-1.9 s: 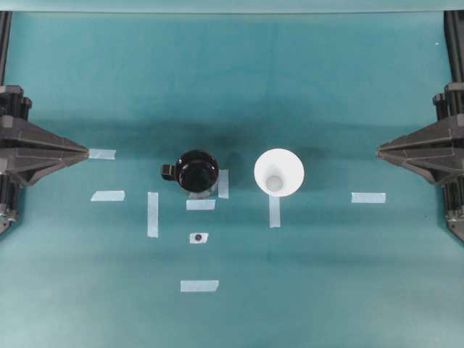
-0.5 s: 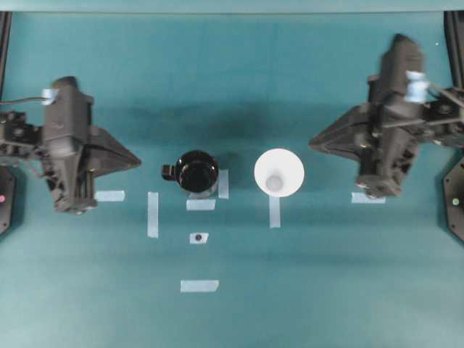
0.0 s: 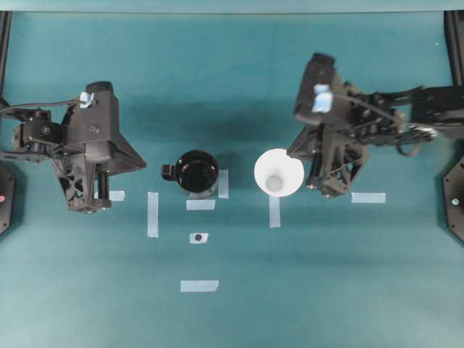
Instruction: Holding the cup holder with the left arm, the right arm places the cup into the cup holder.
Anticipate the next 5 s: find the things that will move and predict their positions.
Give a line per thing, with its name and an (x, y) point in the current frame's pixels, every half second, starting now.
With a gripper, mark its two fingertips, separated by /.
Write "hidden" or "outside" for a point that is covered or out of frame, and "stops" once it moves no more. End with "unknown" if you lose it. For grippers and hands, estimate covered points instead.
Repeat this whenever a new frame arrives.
black cup holder with handle: (196, 173) (196, 173) (196, 173) (196, 173) (196, 173) (196, 173) (198, 172) (200, 171) (202, 171) (204, 172) (212, 175)
white paper cup: (278, 173) (278, 173) (278, 173) (278, 173) (278, 173) (278, 173) (280, 171) (281, 170) (282, 168) (284, 166) (280, 157)
left gripper: (146, 163)/(146, 167) (151, 162)/(151, 166) (158, 151)/(160, 184) (164, 150)/(166, 189) (169, 152)/(170, 191) (174, 154)/(175, 193) (177, 160)/(178, 186) (181, 168)/(181, 178) (183, 170)/(183, 177) (184, 171)/(184, 178) (191, 174)/(191, 181)
right gripper: (287, 151)/(287, 154) (285, 155)/(285, 159) (290, 138)/(284, 167) (291, 137)/(283, 170) (291, 141)/(282, 170) (291, 144)/(281, 171) (291, 150)/(282, 169) (289, 157)/(285, 166) (290, 157)/(286, 164) (291, 156)/(287, 163) (286, 149)/(282, 156)

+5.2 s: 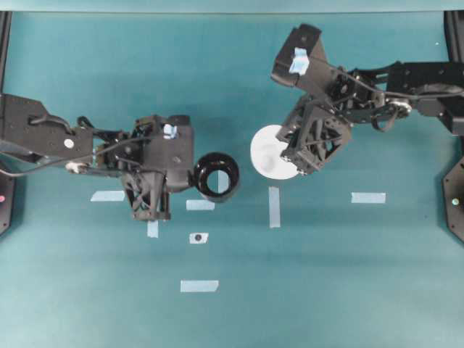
black cup holder with handle: (216, 177) (231, 178) (246, 177) (246, 177) stops
white paper cup: (277, 152) (266, 146) (260, 155) (255, 165) (251, 173) (249, 175) (249, 174) (249, 173) (249, 171) (247, 173) (246, 174)
left gripper: (195, 175)/(195, 183) (210, 176)/(210, 183) (225, 175)/(225, 183) (225, 175)/(225, 183) (225, 176)/(225, 183) (225, 177)/(225, 184) (225, 177)/(225, 184) (225, 176)/(225, 183) (225, 175)/(225, 183) (224, 177)/(224, 184) (222, 178)/(222, 185)
right gripper: (283, 145)/(279, 152) (273, 141)/(269, 148) (268, 148)/(264, 155) (263, 159)/(259, 166) (259, 165)/(255, 172) (257, 167)/(253, 174) (258, 162)/(252, 173) (259, 151)/(249, 171) (260, 140)/(246, 169) (264, 139)/(251, 169) (269, 139)/(256, 170)

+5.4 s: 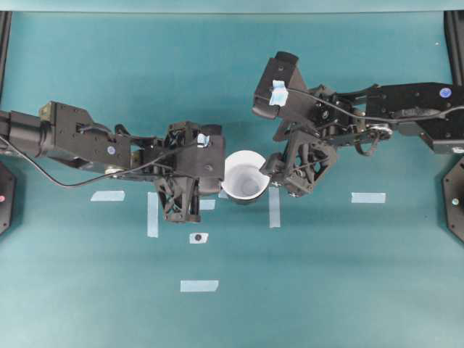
left gripper: (220, 179)/(220, 186) (221, 172)/(221, 193) (221, 166)/(222, 199) (220, 165)/(221, 199) (214, 164)/(214, 199) (205, 164)/(204, 197) stops
right gripper: (273, 138)/(260, 170) (272, 139)/(259, 171) (271, 140)/(259, 172) (271, 140)/(259, 172) (273, 140)/(261, 172) (282, 140)/(271, 172) (290, 139)/(279, 173) (295, 141)/(286, 176) stops

